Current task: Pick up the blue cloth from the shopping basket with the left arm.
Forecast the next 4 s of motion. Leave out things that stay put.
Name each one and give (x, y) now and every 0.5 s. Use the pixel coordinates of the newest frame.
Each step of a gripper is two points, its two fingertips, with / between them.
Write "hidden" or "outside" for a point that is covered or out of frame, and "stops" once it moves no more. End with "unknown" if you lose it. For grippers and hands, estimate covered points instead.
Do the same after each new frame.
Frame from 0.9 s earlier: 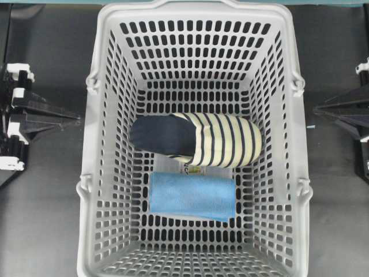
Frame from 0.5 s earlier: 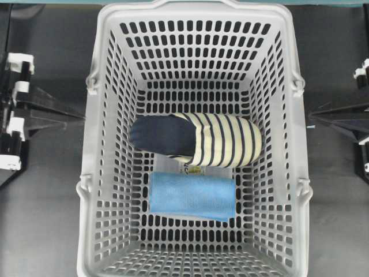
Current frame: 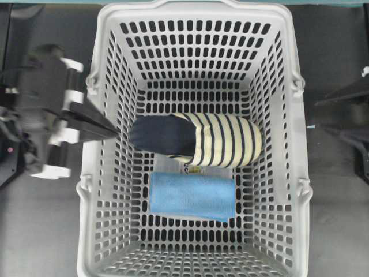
blue cloth: (192, 196) (192, 196) (192, 196) (192, 196) (193, 193) (196, 183) (202, 167) (199, 166) (175, 163)
robot's left gripper: (131, 129)/(130, 134) (184, 127)/(180, 178) (211, 169)/(206, 214) (206, 175)/(201, 216) (205, 192)/(203, 201) (214, 178)/(212, 189) (215, 158)/(214, 170) (211, 159)/(210, 171) (183, 156)/(182, 168)
robot's right gripper: (327, 144)/(324, 107) (328, 149)/(325, 102) (331, 148)/(328, 100) (331, 148)/(328, 100) (331, 148)/(328, 100) (335, 147)/(331, 98) (337, 147)/(333, 98) (339, 146)/(335, 97) (340, 145)/(336, 96)

